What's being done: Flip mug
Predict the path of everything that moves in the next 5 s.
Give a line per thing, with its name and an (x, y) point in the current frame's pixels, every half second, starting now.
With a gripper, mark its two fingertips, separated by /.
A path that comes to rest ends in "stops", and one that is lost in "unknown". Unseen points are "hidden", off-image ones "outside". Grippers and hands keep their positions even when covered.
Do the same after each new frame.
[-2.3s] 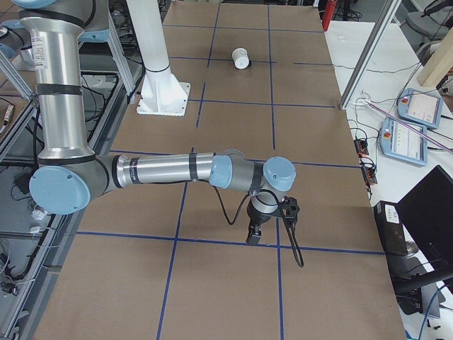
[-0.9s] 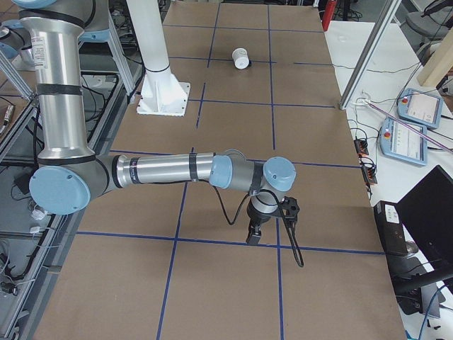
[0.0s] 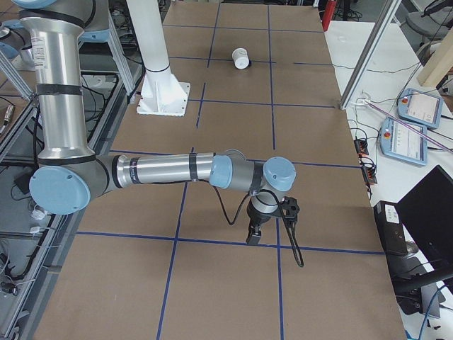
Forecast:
robot's left gripper: outside/(254, 2) outside/(261, 1) (263, 9)/(263, 12) (260, 21)/(261, 22) (255, 34)/(256, 33) (250, 43)/(252, 39) (243, 50)/(246, 45) (240, 53)/(243, 48) (238, 56)/(241, 51) (239, 57)/(241, 55) (239, 57)/(240, 55)

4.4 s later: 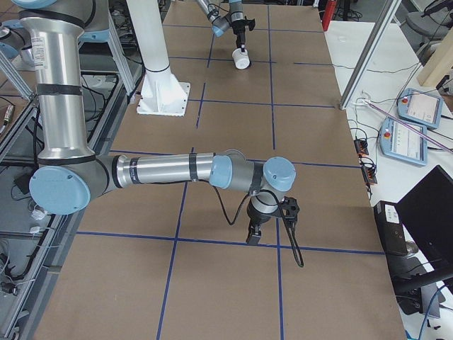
white mug: (241, 59) (242, 59) (242, 59) (242, 60) (244, 65) (246, 70) (248, 76) (249, 83) (251, 90) (251, 94) (250, 94)
robot's left gripper: (239, 57)/(241, 54) (239, 57)/(240, 55) (240, 56)/(240, 56) (239, 55)/(239, 55) (239, 58)/(239, 58) (243, 66)/(244, 66) (245, 75)/(245, 75) (248, 87)/(248, 87) (248, 94)/(248, 95) (246, 96)/(246, 97) (245, 96)/(244, 97)

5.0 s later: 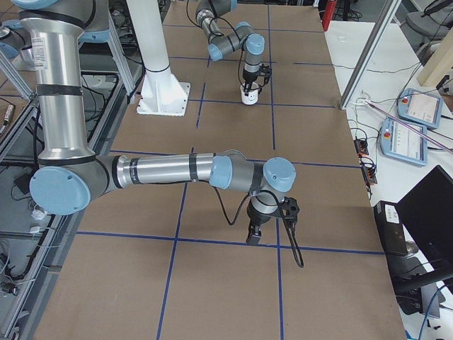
robot's left gripper: (245, 96)/(244, 97) (245, 92)/(242, 98) (248, 75)/(244, 85) (262, 49)/(258, 57) (278, 29)/(272, 37) (282, 9)/(277, 17) outside/(261, 6) outside/(250, 4) stops

